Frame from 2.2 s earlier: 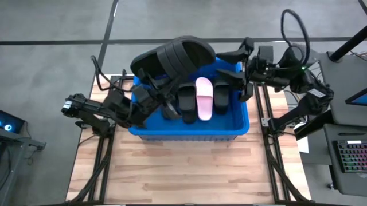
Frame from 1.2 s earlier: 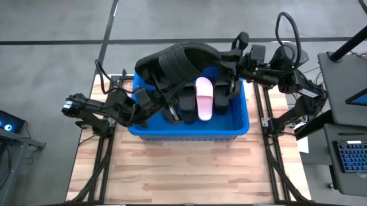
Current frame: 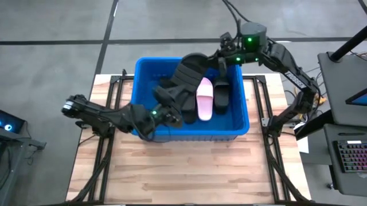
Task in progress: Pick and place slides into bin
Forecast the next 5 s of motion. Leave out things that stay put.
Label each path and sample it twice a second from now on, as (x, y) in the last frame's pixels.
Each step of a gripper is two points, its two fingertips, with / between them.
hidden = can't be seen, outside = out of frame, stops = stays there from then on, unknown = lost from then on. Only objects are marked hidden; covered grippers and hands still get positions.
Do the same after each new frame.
black slide sandal: (186, 78) (186, 82) (190, 83) (188, 81) (185, 80) (176, 78) (170, 88) (166, 95) (167, 97) stops
robot's left gripper: (184, 84)/(187, 92) (187, 85)/(187, 91) (187, 76)/(188, 83) (186, 73)/(186, 73) (179, 67)/(179, 67) (169, 66)/(169, 66) (164, 75)/(164, 75) (158, 84)/(158, 84) (160, 86)/(160, 86) (161, 84)/(163, 87) (166, 84)/(170, 94)
robot's right gripper: (201, 62)/(201, 62) (199, 66)/(199, 65) (201, 69)/(201, 68) (201, 69)/(201, 67) (205, 62)/(205, 60) (213, 50)/(215, 47) (222, 50)/(223, 47) (224, 54)/(225, 52) (226, 55)/(227, 53) stops

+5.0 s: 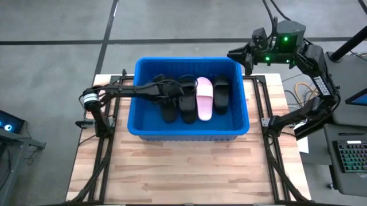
robot's left gripper: (166, 84)/(170, 94) (168, 86)/(171, 97) (178, 89)/(180, 96) (178, 97)/(178, 97) (154, 105)/(154, 105) (148, 113)/(148, 113) (138, 112)/(138, 112) (138, 108)/(138, 108) stops
robot's right gripper: (227, 55)/(228, 53) (227, 57)/(228, 55) (227, 57)/(228, 55) (227, 57)/(228, 55) (227, 52)/(227, 50) (227, 52)/(228, 50) (227, 52)/(228, 49) (214, 78)/(214, 75) (199, 85)/(199, 84) (226, 100)/(226, 99) (245, 104)/(245, 103)

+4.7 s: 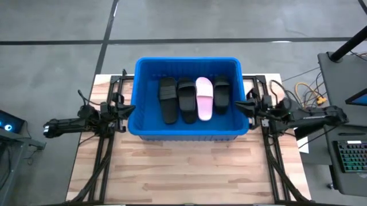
robot's right gripper: (234, 103)/(234, 102) (248, 104)/(248, 103) (238, 110)/(238, 109) stops

